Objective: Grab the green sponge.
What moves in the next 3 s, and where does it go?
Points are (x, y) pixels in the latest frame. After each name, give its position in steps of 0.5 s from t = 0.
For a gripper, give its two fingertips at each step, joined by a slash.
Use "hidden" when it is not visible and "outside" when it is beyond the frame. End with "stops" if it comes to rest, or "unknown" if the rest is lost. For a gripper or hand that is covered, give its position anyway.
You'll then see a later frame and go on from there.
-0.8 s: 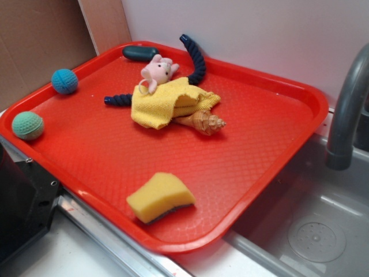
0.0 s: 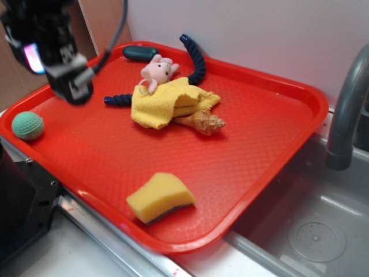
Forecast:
yellow sponge with dark green pad: (161, 198) (161, 198) (161, 198) (159, 197) (131, 167) (76, 98) (20, 30)
robot's right gripper: (49, 74)/(78, 97) (111, 148)/(135, 179) (142, 165)/(165, 201) (159, 189)/(184, 228) (129, 177)/(145, 200) (57, 109)/(73, 118) (20, 40)/(38, 45)

